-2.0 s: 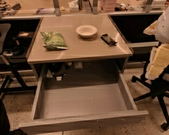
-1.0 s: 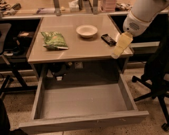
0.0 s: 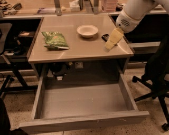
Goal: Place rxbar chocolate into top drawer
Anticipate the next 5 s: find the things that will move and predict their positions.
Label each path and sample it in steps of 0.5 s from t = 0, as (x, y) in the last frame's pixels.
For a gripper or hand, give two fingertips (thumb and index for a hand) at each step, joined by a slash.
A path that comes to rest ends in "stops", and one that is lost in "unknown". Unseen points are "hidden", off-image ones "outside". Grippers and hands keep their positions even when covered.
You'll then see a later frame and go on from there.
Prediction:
robot gripper: (106, 50)/(119, 28) (102, 42)/(117, 24) (100, 37)/(114, 22) (98, 36)/(113, 22) (98, 35)/(115, 23) (99, 35)/(117, 25) (100, 38)/(118, 27) (101, 40)/(118, 30) (101, 42)/(118, 33) (101, 43)/(117, 36) (100, 45)/(117, 38)
human hand: outside outside outside (3, 100)/(0, 99) (5, 104)/(0, 103) (7, 108)/(0, 107) (10, 111)/(1, 110) (12, 113)/(3, 112) (12, 113)/(4, 112) (13, 113)/(5, 112) (13, 114)/(5, 113)

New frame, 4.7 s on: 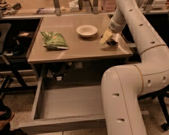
black rxbar chocolate bar: (109, 40) (109, 40) (109, 40) (109, 40) (109, 40) (107, 41) (107, 41) (108, 41) (111, 39) (112, 37) (112, 35)
robot gripper: (101, 44)/(117, 36) (100, 46)/(116, 39) (100, 47)/(116, 41) (100, 47)/(115, 41) (102, 46)/(111, 40) (104, 44)/(109, 40) (104, 44)/(108, 40) (106, 44)/(110, 39) (109, 42)/(112, 38) (110, 40)/(114, 36) (110, 39)/(114, 34)
human hand: (13, 113)/(5, 112) (13, 115)/(5, 113) (8, 116)/(1, 114) outside outside outside outside outside outside outside outside

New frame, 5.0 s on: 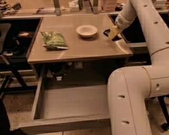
black rxbar chocolate bar: (112, 35) (117, 34) (117, 33) (117, 33) (117, 35) (116, 40) (117, 40) (115, 46) (113, 53) (112, 56) (110, 66)
robot gripper: (110, 39)/(114, 34) (114, 37)/(118, 32) (115, 37)/(118, 32) (115, 37)/(119, 32) (115, 38)/(119, 33) (114, 43)/(118, 38) (115, 44)/(118, 38) (113, 50)/(116, 45) (112, 57)/(115, 51) (111, 60)/(114, 55) (108, 70)/(112, 65)

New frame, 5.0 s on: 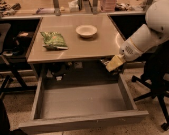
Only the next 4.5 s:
black rxbar chocolate bar: (110, 66) (106, 78) (102, 85) (96, 91) (91, 94) (88, 95) (87, 98) (87, 99) (88, 103) (89, 107)
robot gripper: (108, 70)/(112, 65) (103, 82)/(107, 77) (100, 89)/(103, 83) (94, 95)/(98, 90) (89, 97)/(93, 92) (86, 99)/(90, 94) (85, 102)/(88, 96) (84, 102)/(89, 96) (82, 102)/(90, 95) (80, 102)/(91, 94)

